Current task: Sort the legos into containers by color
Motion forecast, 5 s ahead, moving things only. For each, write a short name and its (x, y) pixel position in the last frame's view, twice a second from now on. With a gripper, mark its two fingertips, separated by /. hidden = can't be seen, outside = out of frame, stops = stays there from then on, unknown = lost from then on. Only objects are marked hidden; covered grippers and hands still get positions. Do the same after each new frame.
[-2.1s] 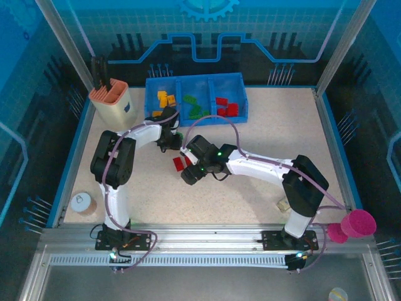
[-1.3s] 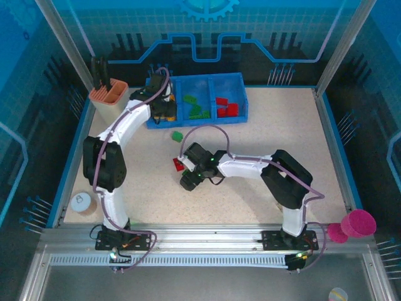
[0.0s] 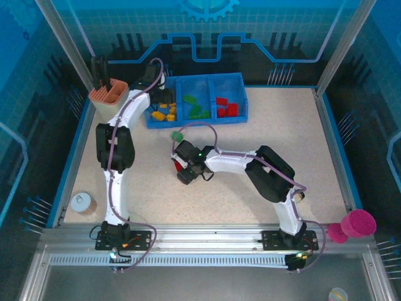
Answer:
robot's left gripper: (158, 99)/(171, 98) (147, 95)/(162, 95) (139, 114)/(160, 115) (135, 129)/(158, 132) (136, 132)/(159, 134) (137, 132)/(160, 135) (138, 129)/(160, 131) (137, 129)/(160, 133) (137, 129)/(160, 132) (138, 130)/(160, 133) (137, 133)/(159, 136)
robot's right gripper: (184, 178)/(192, 170) (193, 173)/(198, 167) (192, 123)/(197, 117) (189, 114)/(195, 109) (187, 113)/(198, 105) (180, 118)/(191, 111) (171, 129)/(183, 127) (168, 138)/(181, 134) (169, 142)/(178, 137) (177, 143)/(182, 141) (202, 121)/(208, 119)

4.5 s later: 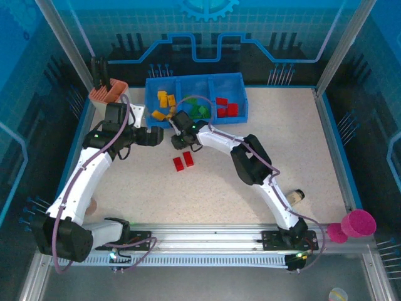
red lego brick: (188, 159) (188, 159) (188, 159) (188, 159) (188, 159) (188, 159) (188, 159) (188, 161) (195, 157) (206, 148) (218, 139)
robot's right gripper: (177, 144)/(182, 141) (202, 121)/(208, 118) (224, 111)/(230, 110) (221, 102)/(227, 101) (221, 102)/(230, 100) (212, 110)/(221, 107) (185, 149)/(194, 144) (182, 157)/(191, 151) (182, 158)/(191, 154) (190, 162)/(194, 160) (209, 141)/(214, 139)

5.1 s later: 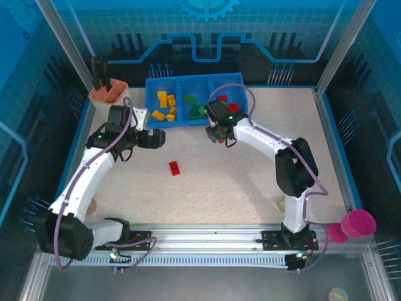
blue three-compartment bin: (196, 100) (196, 100) (196, 100) (196, 100) (197, 101) (202, 107) (207, 126) (212, 147) stops
yellow lego brick: (172, 110) (172, 110) (172, 110) (172, 110) (173, 111) (177, 115) (179, 129) (180, 145) stops
green lego brick: (203, 110) (203, 110) (203, 110) (203, 110) (204, 111) (207, 117) (210, 137) (212, 159) stops
green lego brick: (221, 105) (221, 105) (221, 105) (221, 105) (222, 105) (227, 112) hidden hidden (235, 162) hidden (234, 159)
red lego brick: (220, 137) hidden hidden hidden hidden hidden hidden hidden (258, 160) (256, 161) (254, 161)
robot's left gripper: (140, 133)/(162, 136) (140, 134)/(162, 136) (141, 135)/(163, 138) (143, 127)/(164, 129) (145, 125)/(166, 126) (148, 125)/(169, 126) (152, 122)/(172, 124) (155, 121)/(175, 123) (154, 122)/(174, 124) (153, 124)/(174, 126) (151, 127)/(172, 129)
robot's right gripper: (214, 134)/(219, 132) (221, 105)/(226, 103) (223, 96)/(227, 94) (224, 98)/(231, 96) (224, 107)/(235, 104) (230, 125)/(242, 122) (230, 149)/(243, 147) (236, 164)/(248, 161) (234, 159)/(239, 154) (234, 164)/(238, 151) (235, 163)/(237, 151)

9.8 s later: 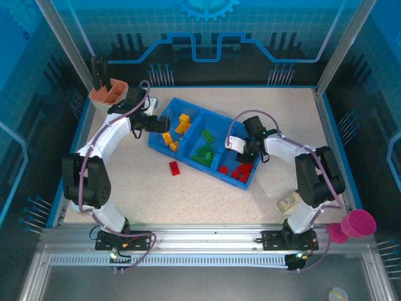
yellow lego brick: (176, 144) (176, 144) (176, 144) (176, 144) (176, 144) hidden hidden hidden hidden (175, 135) (175, 135)
red lego brick: (174, 168) (174, 168) (174, 168) (174, 168) (174, 168) (174, 168) hidden hidden hidden (176, 169) (183, 161)
robot's left gripper: (145, 125)/(165, 127) (145, 125)/(166, 127) (145, 124)/(166, 126) (145, 124)/(166, 126) (138, 114)/(161, 117) (120, 115)/(144, 115) (119, 116)/(143, 116) (116, 116)/(141, 116) stops
robot's right gripper: (238, 159)/(240, 154) (237, 147)/(238, 143) (220, 125)/(222, 120) (208, 129)/(209, 126) (196, 140)/(201, 124) (174, 176)/(177, 161) (171, 179)/(180, 170) (173, 174)/(186, 166) (168, 173)/(180, 165) (173, 174)/(183, 167) (178, 171)/(182, 168)

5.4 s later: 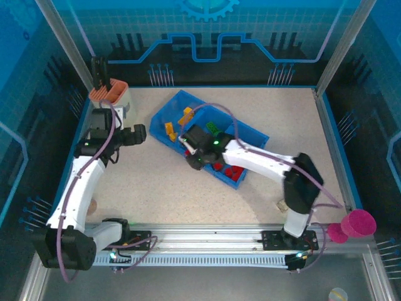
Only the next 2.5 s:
red lego brick: (189, 155) (207, 154) (225, 154) (236, 154) stops
robot's left gripper: (117, 132)/(140, 130) (114, 151)/(136, 145) (108, 156)/(130, 148) (113, 154)/(134, 148) (129, 145)/(149, 143) (131, 140)/(151, 140)
robot's right gripper: (193, 161)/(198, 157) (239, 149)/(245, 146) (234, 149)/(244, 144) (235, 139)/(256, 129) (273, 141)/(296, 141) (268, 141)/(290, 140)

